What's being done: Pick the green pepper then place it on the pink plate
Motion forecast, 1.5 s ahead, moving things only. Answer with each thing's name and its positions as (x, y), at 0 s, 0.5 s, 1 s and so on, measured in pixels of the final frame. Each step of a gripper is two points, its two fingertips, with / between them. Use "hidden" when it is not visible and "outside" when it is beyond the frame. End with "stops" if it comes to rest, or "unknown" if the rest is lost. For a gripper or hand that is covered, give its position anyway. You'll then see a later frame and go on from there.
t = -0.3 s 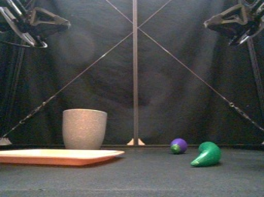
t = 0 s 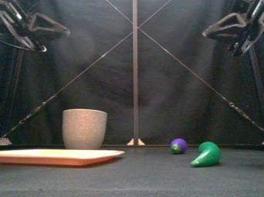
left gripper: (69, 32)/(68, 34) (70, 39)/(68, 41) (70, 44)/(68, 46) (69, 46)/(68, 48)
right gripper: (203, 33)/(205, 36) (201, 53)/(208, 78) (206, 98)/(227, 126) (198, 131)/(226, 154)

